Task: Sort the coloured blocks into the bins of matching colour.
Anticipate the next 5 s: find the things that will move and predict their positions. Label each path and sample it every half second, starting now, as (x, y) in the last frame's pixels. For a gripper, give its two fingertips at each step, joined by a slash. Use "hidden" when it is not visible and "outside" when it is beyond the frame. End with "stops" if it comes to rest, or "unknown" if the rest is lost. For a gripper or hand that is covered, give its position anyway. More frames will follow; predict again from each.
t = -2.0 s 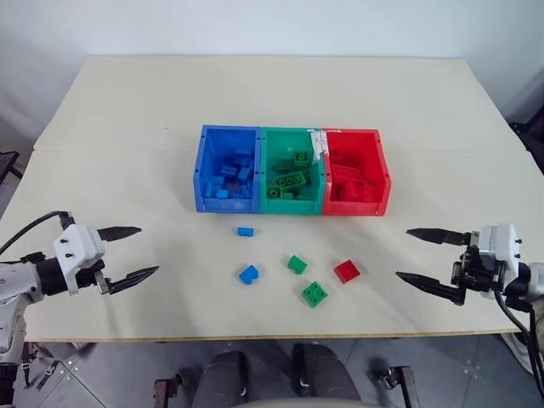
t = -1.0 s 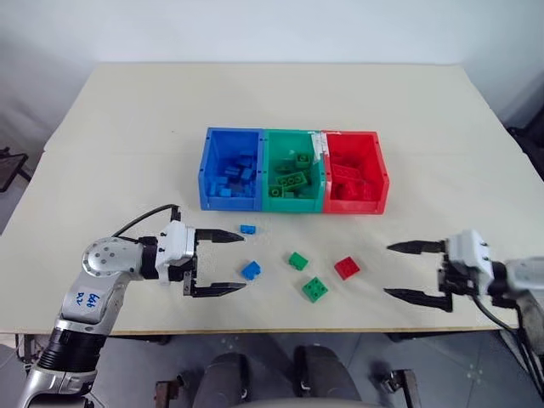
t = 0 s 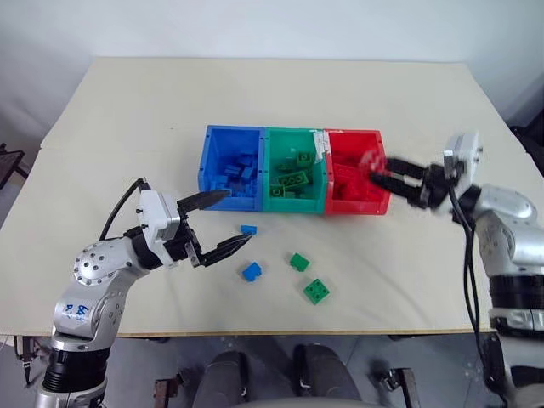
red square block: (371, 161) (371, 155) (365, 183) (358, 187) (360, 188) (362, 189) stops
large green square block: (316, 291) (321, 293) (322, 292) (318, 291) (320, 293) (319, 272) (317, 235) (314, 199) (314, 191) stops
left gripper: (230, 193)/(252, 235) (237, 206)/(253, 247) (234, 230)/(240, 272) (236, 240)/(239, 283) (215, 250)/(222, 293) (214, 243)/(223, 285) (218, 227)/(231, 268) (223, 212)/(239, 252) (226, 216)/(240, 257) (219, 224)/(233, 264) (212, 232)/(226, 271)
right gripper: (379, 161)/(368, 176) (397, 168)/(380, 187) (435, 236)/(421, 273) (384, 257)/(382, 302) (319, 277)/(326, 321) (316, 261)/(319, 299) (331, 224)/(324, 260) (345, 187)/(330, 222) (354, 211)/(340, 244) (331, 230)/(321, 256) (309, 249)/(302, 269)

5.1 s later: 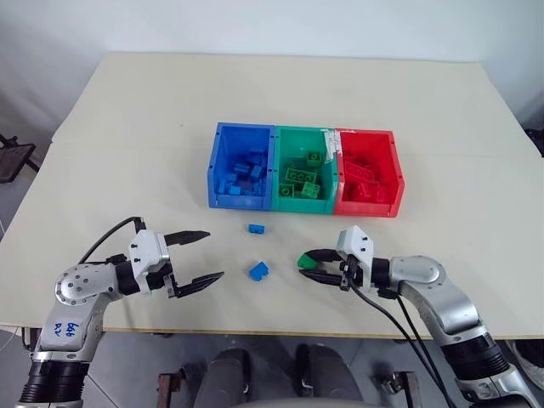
small green block: (307, 262) (304, 213) (304, 168) (305, 169) (306, 169) (309, 169) (311, 168) (313, 168) (311, 168) (309, 168) (315, 168)
blue square block: (258, 271) (258, 272) (258, 274) (258, 272) (256, 265) (248, 235) (241, 205) (241, 177) (246, 180) (246, 180) (250, 179)
left gripper: (211, 234)/(224, 273) (202, 224)/(221, 260) (182, 218)/(207, 251) (197, 233)/(218, 267) (212, 241)/(230, 274) (223, 222)/(240, 243) (235, 203)/(250, 212) (208, 173)/(226, 190) (179, 178)/(201, 201) (148, 219)/(167, 249) (227, 219)/(238, 253)
right gripper: (304, 253)/(298, 271) (308, 205)/(299, 229) (316, 182)/(304, 218) (352, 212)/(345, 252) (380, 233)/(377, 277) (379, 222)/(370, 266) (379, 212)/(363, 254) (389, 199)/(366, 237) (393, 198)/(369, 235) (377, 234)/(369, 279) (382, 238)/(371, 283)

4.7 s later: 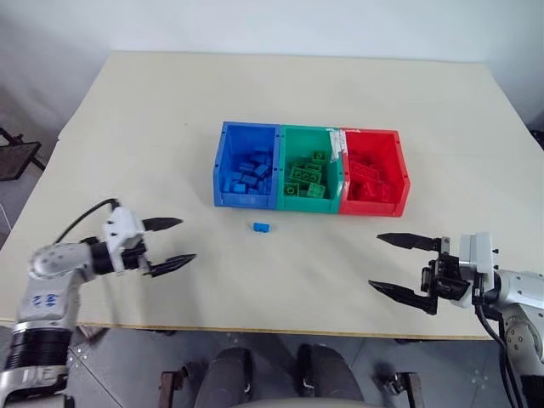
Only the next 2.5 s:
narrow blue block: (261, 227) (263, 227) (265, 232) (252, 160) (247, 183) (249, 183)
left gripper: (183, 221)/(196, 255) (257, 218)/(265, 252) (264, 229)/(269, 237) (249, 160)/(257, 166) (240, 132)/(259, 150) (174, 209)/(184, 234)
right gripper: (377, 236)/(368, 281) (386, 239)/(373, 284) (385, 236)/(371, 280) (397, 206)/(372, 244) (405, 190)/(376, 226) (396, 212)/(377, 253)

